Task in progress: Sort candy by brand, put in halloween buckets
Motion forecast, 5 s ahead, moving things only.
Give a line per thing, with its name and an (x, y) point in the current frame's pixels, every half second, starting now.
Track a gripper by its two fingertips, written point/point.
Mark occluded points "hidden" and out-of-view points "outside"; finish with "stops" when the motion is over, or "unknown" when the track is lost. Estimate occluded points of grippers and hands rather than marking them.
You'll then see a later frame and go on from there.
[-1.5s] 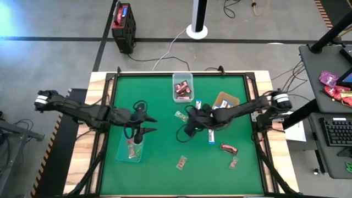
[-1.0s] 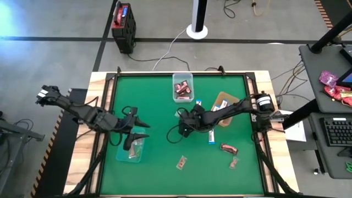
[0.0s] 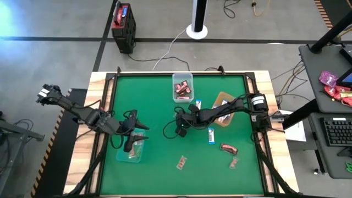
green candy in clear wrapper: (181, 116) (170, 122) (160, 128) (156, 130) (154, 131) (142, 135) (135, 137) (136, 138) hidden hidden hidden
robot's left gripper: (149, 130)/(148, 138) (151, 132)/(150, 139) (153, 128)/(152, 135) (153, 129)/(153, 131) (153, 129)/(153, 129) (137, 133)/(137, 133) (130, 139)/(130, 140) (132, 136)/(132, 141) (144, 126)/(145, 131) (152, 129)/(152, 134) (153, 131)/(153, 136)
robot's right gripper: (181, 121)/(181, 121) (165, 134)/(165, 133) (159, 131)/(159, 131) (158, 131)/(158, 131) (158, 133)/(159, 129) (159, 135)/(161, 127) (162, 135)/(163, 127) (170, 141)/(172, 134) (183, 159)/(182, 152) (186, 162)/(186, 154) (185, 160)/(186, 155)

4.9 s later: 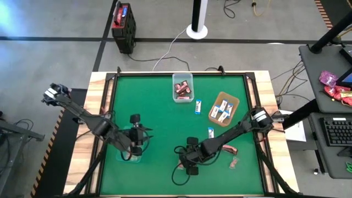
red candy in clear wrapper: (181, 163) (181, 163) (181, 162) (181, 162) (180, 159) (179, 157) (172, 148) (164, 139) (163, 140) (162, 139) (160, 138)
robot's left gripper: (153, 131)/(153, 135) (155, 133)/(155, 138) (156, 134)/(156, 139) (156, 134)/(156, 139) (156, 134)/(156, 139) (157, 135)/(157, 140) (161, 143)/(160, 148) (161, 140)/(161, 145) (162, 138)/(162, 143) stops
robot's right gripper: (186, 161)/(186, 155) (191, 154)/(191, 154) (183, 157)/(184, 151) (183, 157)/(185, 150) (180, 162)/(182, 154) (180, 159)/(180, 158) (171, 136)/(172, 136) (164, 135)/(164, 135) (162, 139)/(162, 139) stops

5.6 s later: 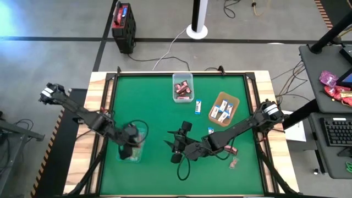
blue and white candy bar: (211, 136) (211, 136) (211, 136) hidden hidden hidden hidden hidden hidden (199, 134) (198, 135)
robot's left gripper: (139, 147)/(139, 147) (121, 138)/(121, 138) (127, 137)/(128, 141) (141, 136)/(141, 142) (144, 133)/(144, 139) (147, 129)/(147, 135) (148, 129)/(147, 135) (148, 129)/(147, 135) (149, 130)/(148, 136) (164, 136)/(164, 139) (183, 129)/(183, 129)
robot's right gripper: (165, 140)/(167, 132) (165, 140)/(167, 132) (166, 139)/(169, 132) (206, 135)/(211, 131) (207, 139)/(212, 135) (208, 137)/(214, 135) (206, 137)/(207, 136) (199, 134)/(200, 133) (206, 118)/(207, 117) (198, 136)/(199, 135) (201, 138)/(203, 136)

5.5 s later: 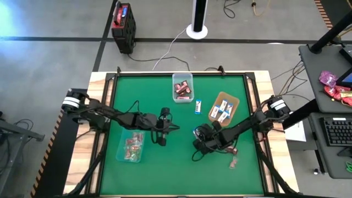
blue and white candy bar: (197, 135) (195, 142) (194, 145) (194, 146) (195, 146) (195, 145) (195, 145) (195, 145) (195, 144) (195, 144) (205, 131)
robot's left gripper: (180, 128)/(180, 128) (178, 140)/(178, 140) (189, 142)/(189, 142) (190, 140)/(190, 140) (189, 141)/(189, 141) (188, 141)/(188, 141) (188, 141)/(188, 141) (188, 141)/(188, 141) (188, 141)/(188, 141) (188, 141)/(188, 141) (187, 133)/(187, 133)
robot's right gripper: (198, 132)/(199, 131) (193, 142)/(194, 142) (198, 153)/(199, 152) (196, 154)/(198, 149) (194, 153)/(198, 146) (191, 149)/(194, 143) (191, 148)/(195, 142) (191, 148)/(195, 142) (192, 146)/(194, 143) (192, 146)/(194, 143) (194, 141)/(196, 139)

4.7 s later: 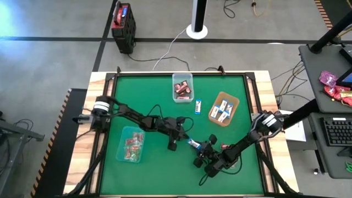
blue and white candy bar: (195, 144) (211, 122) (219, 112) (219, 114) stops
brown chocolate bar: (229, 149) (229, 149) (229, 149) (229, 149) hidden hidden hidden hidden (180, 86) (181, 84) (181, 82)
robot's left gripper: (189, 138)/(189, 138) (184, 130)/(184, 130) (172, 123)/(172, 123) (169, 123)/(169, 123) (169, 125)/(169, 125) (169, 126)/(169, 126) (169, 129)/(169, 129) (161, 127)/(161, 127) (154, 126)/(154, 126) (154, 128)/(154, 128) (154, 129)/(154, 129)
robot's right gripper: (192, 145)/(194, 143) (203, 129)/(205, 126) (217, 112)/(222, 111) (211, 133)/(217, 129) (230, 154)/(233, 147) (230, 152)/(232, 148) (215, 149)/(215, 148) (184, 98)/(184, 97) (182, 78)/(182, 78) (181, 81)/(184, 77) (192, 107)/(195, 103)

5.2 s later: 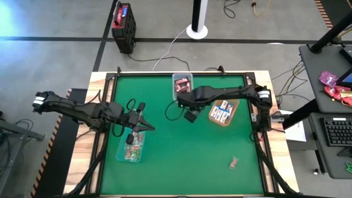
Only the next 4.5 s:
blue and white candy bar: hidden hidden hidden hidden (200, 134) (200, 134) (199, 135) (198, 136) (206, 122) (215, 112)
robot's right gripper: (196, 109)/(198, 106) (197, 108)/(197, 108) (197, 112)/(197, 112) (201, 130)/(201, 130) (201, 137)/(201, 137) (201, 139)/(202, 135) (201, 141)/(203, 136) (200, 140)/(201, 137) (199, 135)/(200, 133) (220, 113)/(221, 112)

